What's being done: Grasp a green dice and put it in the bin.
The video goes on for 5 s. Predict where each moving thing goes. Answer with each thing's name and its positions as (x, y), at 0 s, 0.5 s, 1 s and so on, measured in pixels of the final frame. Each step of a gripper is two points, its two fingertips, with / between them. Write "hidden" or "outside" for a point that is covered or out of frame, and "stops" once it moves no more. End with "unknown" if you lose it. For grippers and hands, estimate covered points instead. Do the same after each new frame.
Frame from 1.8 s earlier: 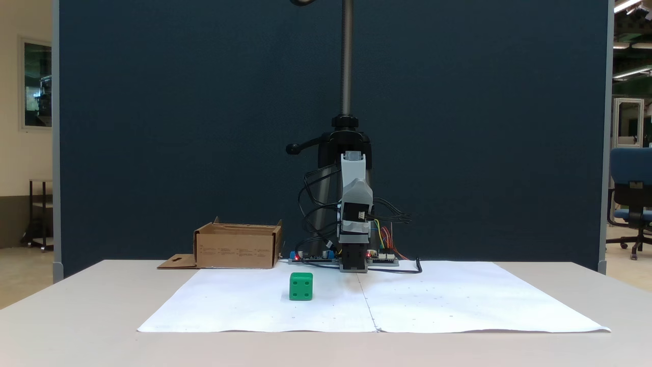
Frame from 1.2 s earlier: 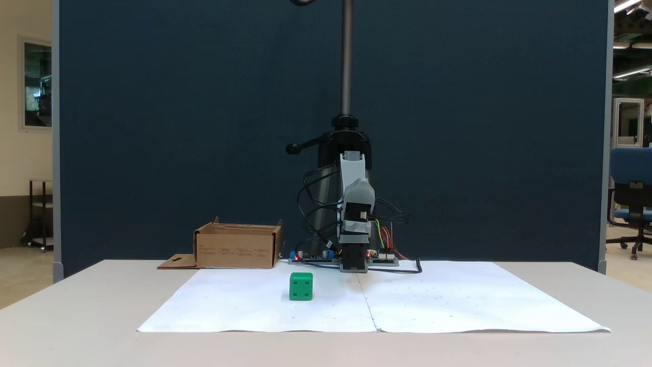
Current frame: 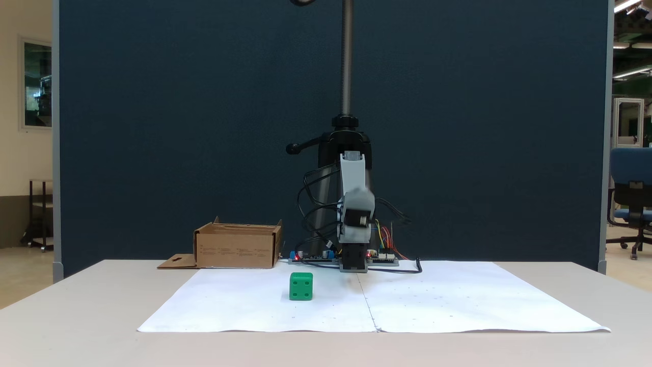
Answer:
gripper: (367, 176)/(366, 209) (369, 205)/(366, 236) (353, 167)/(352, 195) (327, 217)/(328, 224) (310, 221)/(312, 226) (297, 234)/(302, 237) (302, 246)/(306, 246) (292, 269)/(297, 267) (291, 286)/(297, 280) (289, 297)/(295, 290) (291, 303)/(297, 295)

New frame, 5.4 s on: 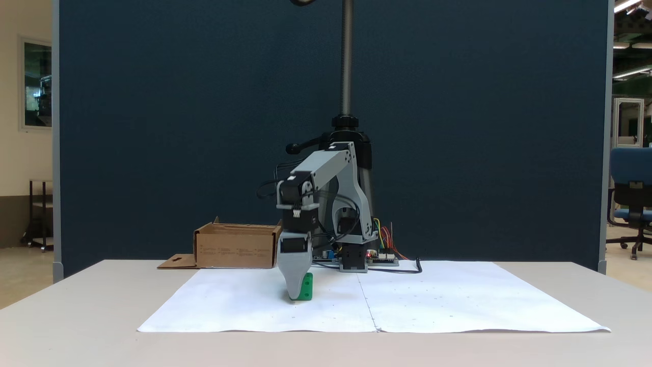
green dice: (301, 286) (301, 286) (301, 286) (301, 286) (301, 286) (301, 287) (280, 254) (246, 209) (233, 200) hidden hidden
gripper: (290, 305)/(294, 296) (289, 306)/(293, 298) (292, 310)/(295, 302) (290, 309)/(293, 303) (292, 309)/(294, 303) (295, 308)/(296, 304) (267, 255)/(269, 260) (214, 196)/(223, 206) (210, 180)/(220, 189) (208, 211)/(220, 218) (202, 205)/(221, 216)

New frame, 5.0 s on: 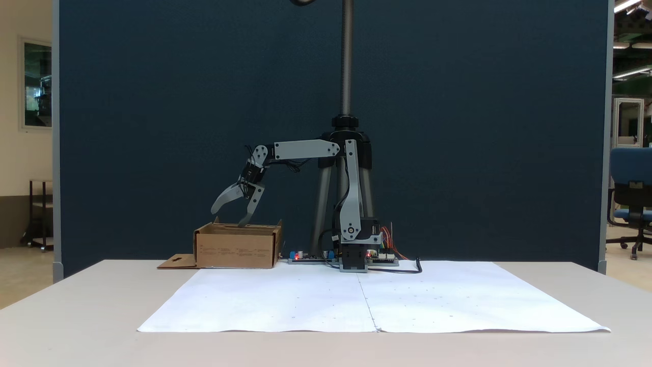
gripper: (202, 205)/(221, 216) (184, 165)/(198, 183) (200, 132)/(218, 161) (301, 155)/(314, 186) (354, 163)/(356, 197) (369, 187)/(366, 221) (369, 174)/(367, 208) (367, 166)/(366, 199) stops

